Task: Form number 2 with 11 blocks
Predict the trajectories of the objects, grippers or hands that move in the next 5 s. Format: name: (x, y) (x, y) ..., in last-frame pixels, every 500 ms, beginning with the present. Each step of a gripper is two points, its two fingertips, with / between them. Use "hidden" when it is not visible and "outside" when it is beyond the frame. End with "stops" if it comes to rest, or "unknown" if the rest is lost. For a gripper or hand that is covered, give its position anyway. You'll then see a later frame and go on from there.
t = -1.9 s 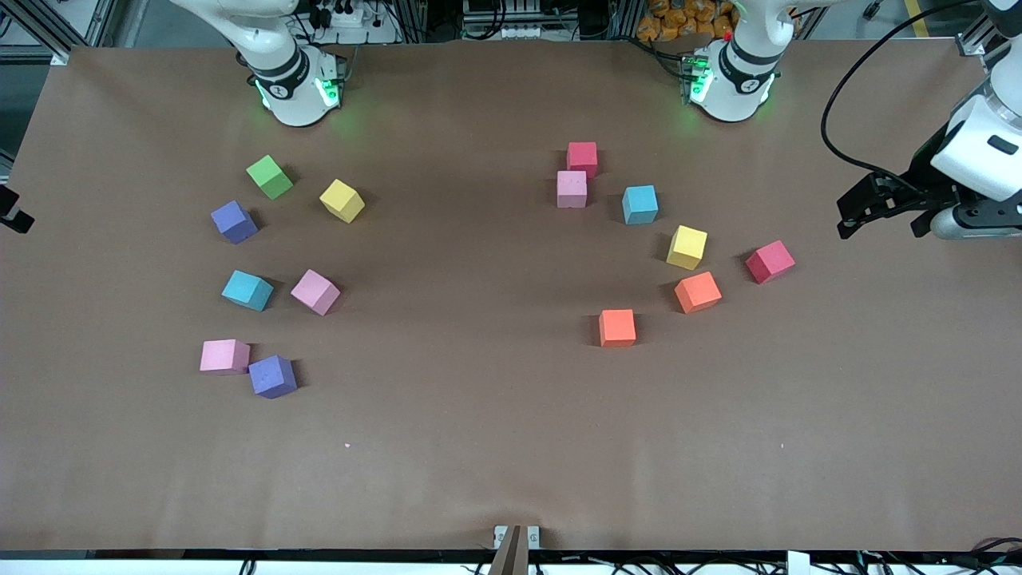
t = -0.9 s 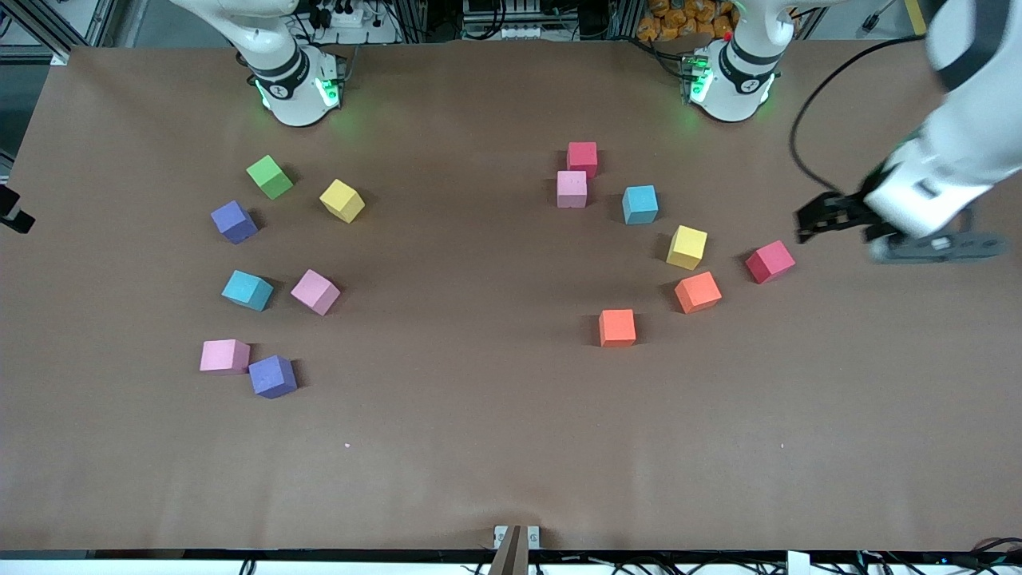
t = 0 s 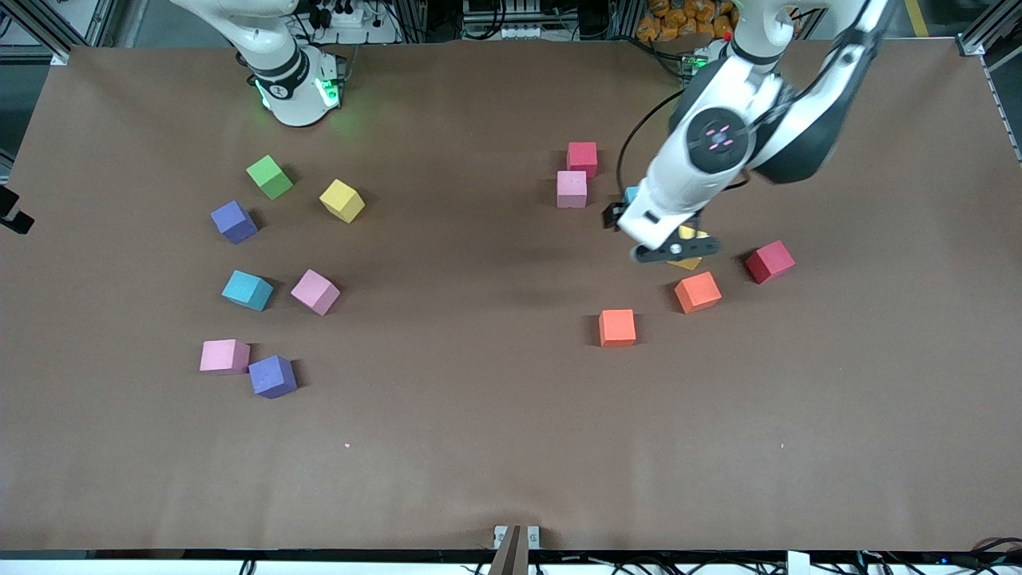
pink cube: (572, 188) (572, 188) hidden hidden (572, 188) (572, 188) (553, 188) hidden hidden hidden (497, 165)
robot's left gripper: (616, 228)/(665, 222) (560, 206)/(602, 200) (556, 198)/(595, 192) (558, 196)/(596, 191) (555, 197)/(593, 191) (559, 196)/(584, 192) (534, 205)/(560, 199) (470, 167)/(496, 166) (465, 170)/(490, 172) (478, 168)/(502, 169) (480, 170)/(504, 169)
robot's right gripper: outside/(27, 227) outside/(30, 228) outside/(53, 232) outside/(55, 235) (65, 259)/(134, 244) (181, 284)/(237, 263) (236, 331)/(286, 312) (254, 359)/(299, 340) (231, 384)/(275, 362) (243, 396)/(285, 375) (248, 394)/(288, 374)

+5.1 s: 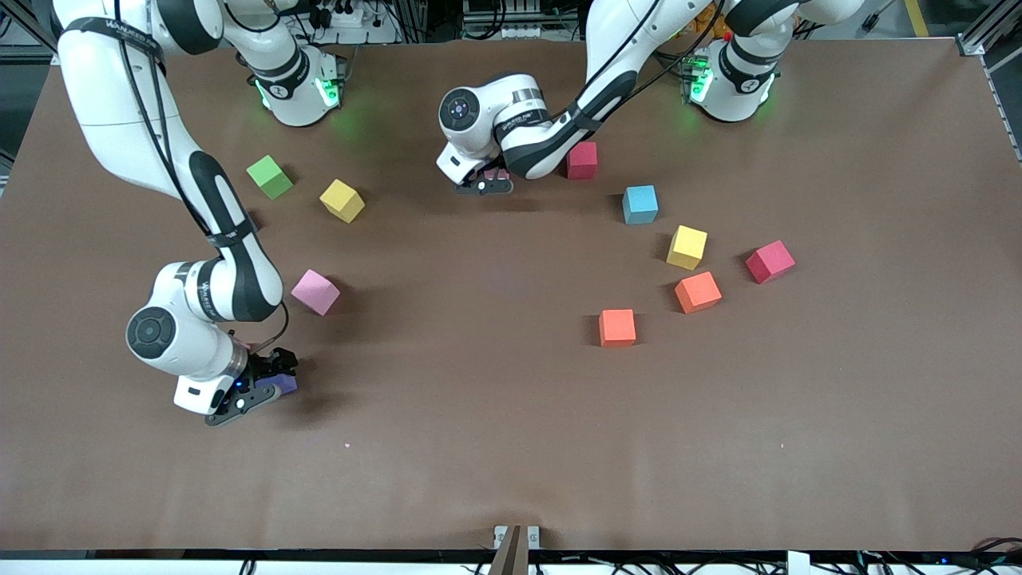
purple cube: (273, 377) (273, 377) (279, 373) (302, 358) (347, 326) (414, 272) (452, 224) (460, 194) (467, 176) (469, 166) (470, 165)
red cube: (583, 160) (583, 160) (583, 160) (583, 160) (583, 160) (583, 160) (583, 160) (583, 160) (583, 160) (592, 171) (595, 180)
robot's left gripper: (481, 170)/(505, 169) (485, 171)/(509, 169) (485, 170)/(513, 169) (477, 167)/(516, 163) (508, 163)/(550, 156) (549, 162)/(588, 159) (558, 160)/(596, 158) (564, 157)/(602, 156) (571, 157)/(595, 157) (573, 175)/(597, 171) (581, 188)/(601, 175)
robot's right gripper: (249, 393)/(289, 373) (254, 384)/(290, 365) (254, 371)/(281, 356) (273, 362)/(298, 344) (325, 331)/(346, 310) (396, 278)/(410, 254) (438, 232)/(445, 208) (444, 205)/(448, 182) (459, 182)/(461, 160) (457, 175)/(458, 154) (458, 173)/(459, 152)

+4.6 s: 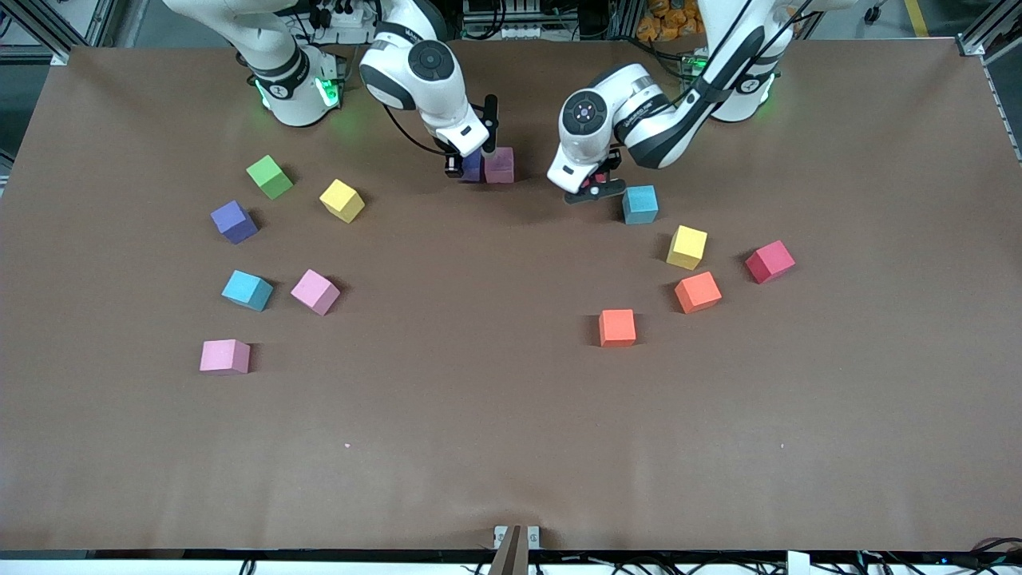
red cube: (594, 174) (596, 181) (597, 188) (599, 195) (599, 195) (599, 195) (598, 202) (598, 213) (597, 223) (578, 205) (553, 175)
robot's left gripper: (574, 179)/(598, 173) (583, 190)/(602, 176) (589, 197)/(603, 178) (590, 199)/(603, 179) (590, 199)/(603, 179) (590, 199)/(603, 179) (587, 209)/(598, 188) (589, 227)/(594, 203) (591, 239)/(591, 215) (573, 217)/(572, 194) (545, 180)/(546, 159)
robot's right gripper: (457, 174)/(458, 153) (458, 173)/(459, 152) (461, 172)/(462, 151) (464, 172)/(465, 151) (464, 173)/(464, 150) (463, 178)/(463, 151) (462, 180)/(462, 150) (454, 180)/(455, 145) (445, 196)/(456, 159) (341, 285)/(365, 246) (283, 317)/(315, 281)

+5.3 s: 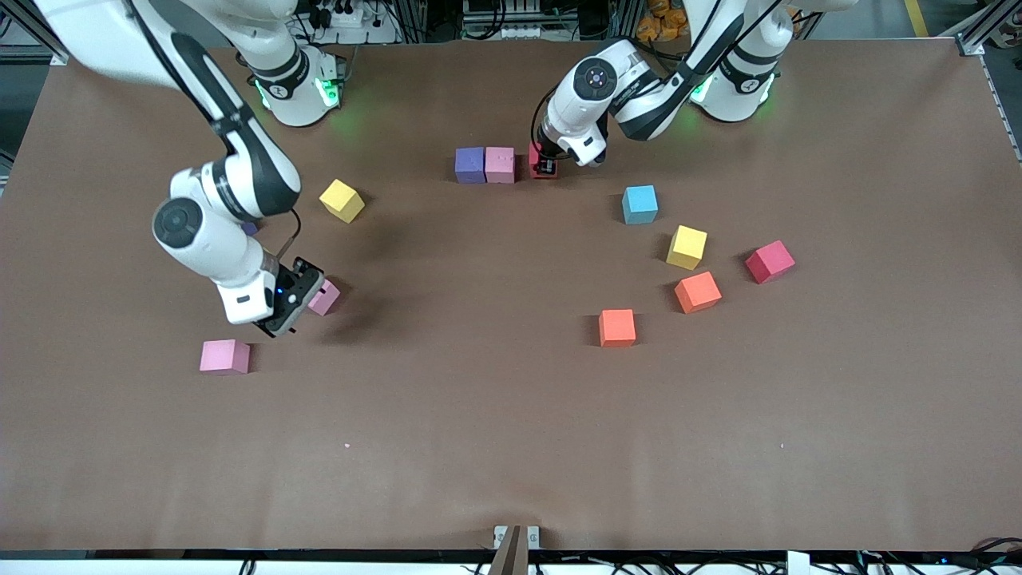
pink cube: (316, 292) (316, 292) (316, 292) (316, 292) (316, 292) hidden hidden hidden (440, 230) (452, 229) (494, 213)
robot's left gripper: (538, 170)/(539, 148) (533, 172)/(534, 151) (532, 172)/(533, 151) (527, 173)/(528, 152) (523, 173)/(524, 152) (524, 179)/(524, 157) (523, 186)/(524, 151) (522, 179)/(524, 143) (527, 189)/(526, 150) (574, 239)/(569, 199) (658, 306)/(651, 263)
robot's right gripper: (291, 329)/(318, 293) (294, 329)/(318, 292) (294, 311)/(315, 275) (300, 313)/(322, 277) (306, 307)/(326, 274) (315, 304)/(329, 280) (337, 284)/(353, 261) (386, 263)/(406, 243) (419, 243)/(441, 227) (426, 239)/(450, 226) (482, 219)/(508, 212)

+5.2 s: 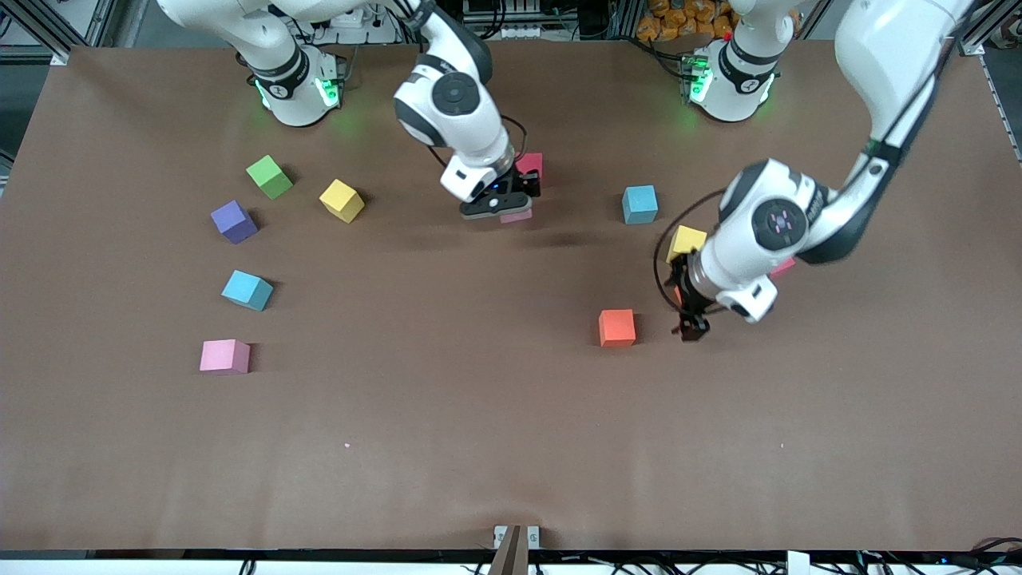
orange cube: (616, 327) (616, 327) (616, 327) (616, 327) (616, 327) (616, 327) (615, 326) (618, 327) (616, 327) (592, 298) (565, 268)
robot's left gripper: (676, 330)/(668, 287) (650, 353)/(647, 310) (621, 352)/(617, 308) (629, 354)/(622, 311) (624, 346)/(619, 304) (626, 346)/(621, 305) (624, 340)/(620, 312) (626, 343)/(624, 315) (620, 343)/(628, 318) (590, 315)/(607, 296) (555, 278)/(580, 270)
robot's right gripper: (500, 209)/(526, 205) (512, 205)/(537, 205) (513, 202)/(538, 202) (513, 202)/(537, 203) (514, 201)/(538, 202) (516, 198)/(540, 199) (516, 198)/(540, 199) (508, 199)/(544, 199) (498, 205)/(538, 207) (422, 229)/(467, 230) (342, 276)/(389, 270)

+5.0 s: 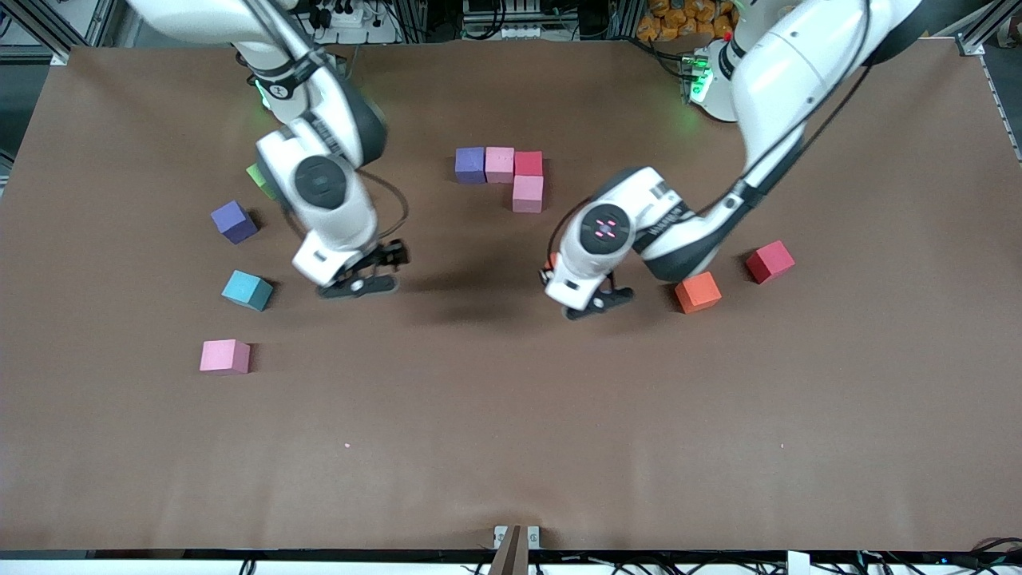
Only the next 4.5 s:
orange cube: (565, 268) hidden (529, 227) stops
robot's left gripper: (557, 280)/(582, 272) (533, 254)/(559, 252) (517, 230)/(541, 231) (517, 231)/(542, 231) (517, 231)/(542, 231) (517, 232)/(542, 232) (513, 229)/(538, 229) (513, 228)/(537, 229) (505, 228)/(543, 227) (505, 243)/(546, 239)
robot's right gripper: (346, 274)/(392, 268) (286, 310)/(330, 293) (230, 352)/(266, 321) (202, 383)/(223, 341) (211, 381)/(216, 339) (222, 377)/(225, 335) (221, 378)/(225, 336) (220, 373)/(224, 343) (218, 372)/(221, 347) (231, 366)/(236, 339)

